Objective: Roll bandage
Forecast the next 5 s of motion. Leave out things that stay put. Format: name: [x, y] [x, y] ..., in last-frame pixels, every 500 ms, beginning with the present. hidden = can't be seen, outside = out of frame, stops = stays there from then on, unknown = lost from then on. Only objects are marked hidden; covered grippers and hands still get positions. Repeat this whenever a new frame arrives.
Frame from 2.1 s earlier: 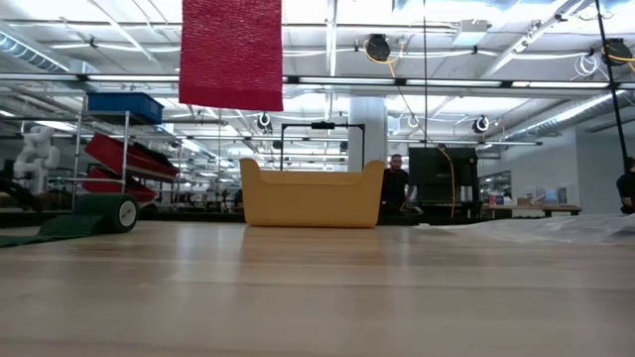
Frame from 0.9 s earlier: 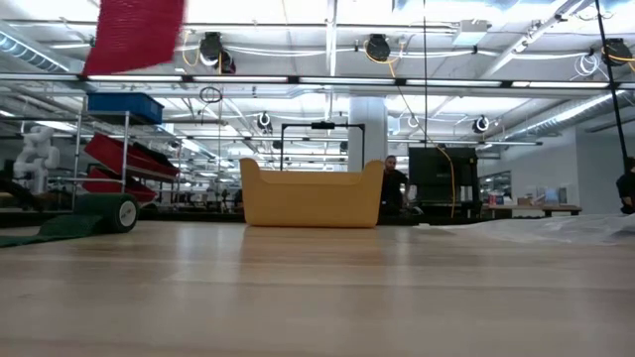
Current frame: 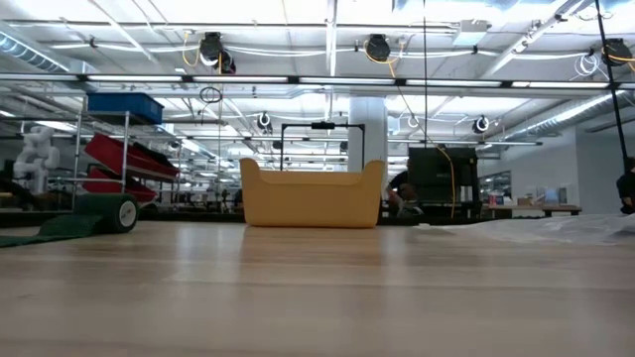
red bandage: hidden [20, 3] hidden hidden [50, 11] [51, 11] [54, 12] [67, 15] [112, 26] [115, 32] [95, 31]

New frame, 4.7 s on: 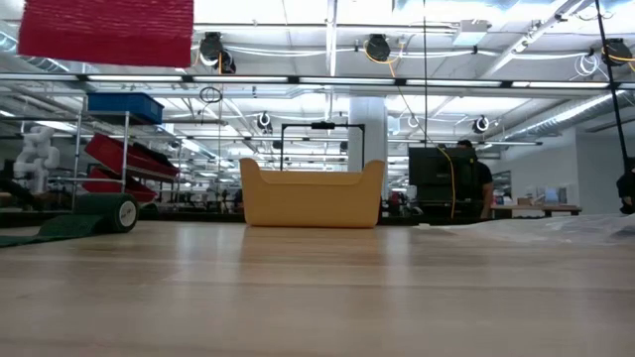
red bandage: [107, 32] [86, 30] [78, 30] [82, 29] [75, 31] [79, 29] [122, 33] [83, 34] [104, 37] [105, 34] [115, 35]

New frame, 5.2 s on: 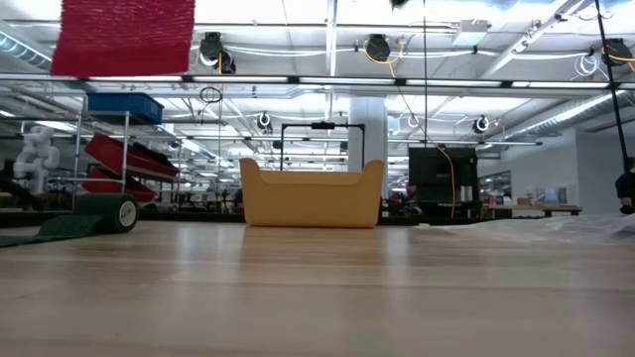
red bandage: [125, 38] [117, 36] [77, 24] [59, 6] [138, 13] hidden hidden [124, 5] hidden hidden hidden

